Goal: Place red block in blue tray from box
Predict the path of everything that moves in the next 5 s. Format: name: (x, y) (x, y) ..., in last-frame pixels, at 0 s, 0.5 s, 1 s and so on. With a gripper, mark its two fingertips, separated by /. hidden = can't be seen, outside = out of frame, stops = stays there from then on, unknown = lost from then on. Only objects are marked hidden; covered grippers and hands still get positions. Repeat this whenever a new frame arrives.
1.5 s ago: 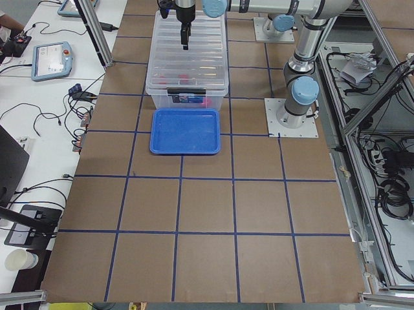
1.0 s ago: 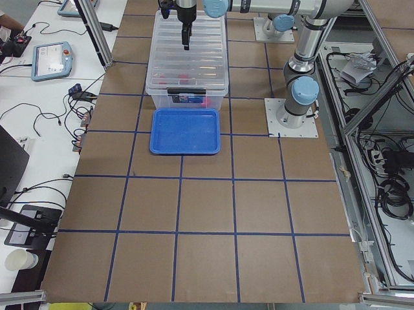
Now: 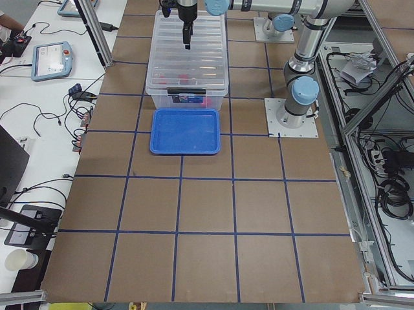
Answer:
clear plastic box lid: (188, 50) (188, 50) (188, 50) (188, 50) (188, 50) (188, 50) (188, 47) (189, 37) (190, 28) (190, 23) (190, 19)
robot's left gripper: (188, 50)/(190, 36) (190, 49)/(192, 36) (193, 49)/(195, 35) (193, 49)/(195, 36) (193, 49)/(195, 36) (193, 49)/(195, 36) (193, 49)/(195, 36) (193, 49)/(195, 36) (193, 49)/(195, 36) (191, 51)/(193, 38) (187, 62)/(190, 50)
robot's right gripper: outside outside (200, 3)/outside (193, 11)/(193, 2) (191, 14)/(192, 5) (191, 15)/(192, 6) (190, 14)/(191, 5) (189, 6)/outside outside outside outside

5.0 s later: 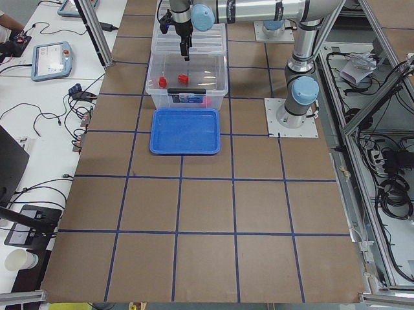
red block: hidden hidden hidden hidden hidden hidden (188, 90) (187, 86) (185, 88) (183, 90) (183, 106)
robot's left gripper: (187, 61)/(190, 49) (185, 75)/(187, 63) (183, 84)/(185, 71) (183, 92)/(184, 80) (184, 97)/(184, 86) (188, 100)/(186, 90) (187, 98)/(187, 93) (184, 83)/(184, 78) (183, 70)/(182, 65) (180, 93)/(180, 87) (178, 122)/(178, 116)

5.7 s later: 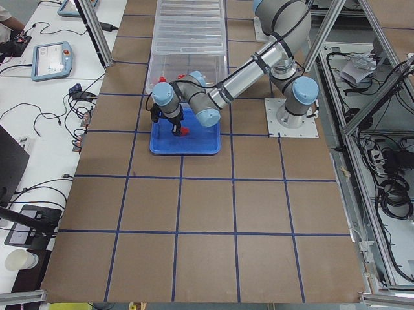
clear plastic box lid: (190, 19) (190, 19) (190, 19) (190, 19) (190, 20) (190, 23) (190, 27) (189, 32) (189, 38) (189, 43) (188, 48)
robot's left gripper: (181, 133)/(182, 121) (181, 97)/(185, 80) (181, 51)/(187, 37) (180, 55)/(185, 42) (183, 59)/(187, 46) (183, 56)/(187, 43) (184, 55)/(187, 43) (185, 54)/(188, 41) (187, 51)/(190, 38) stops
robot's right gripper: outside outside outside outside outside outside outside (191, 2)/outside (191, 5)/outside (190, 10)/(192, 2) (190, 12)/(192, 4)

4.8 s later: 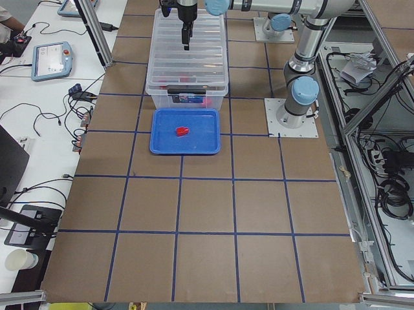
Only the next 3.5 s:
robot's right gripper: (190, 12)/(192, 4) (190, 13)/(192, 5) (190, 2)/outside outside outside outside outside outside

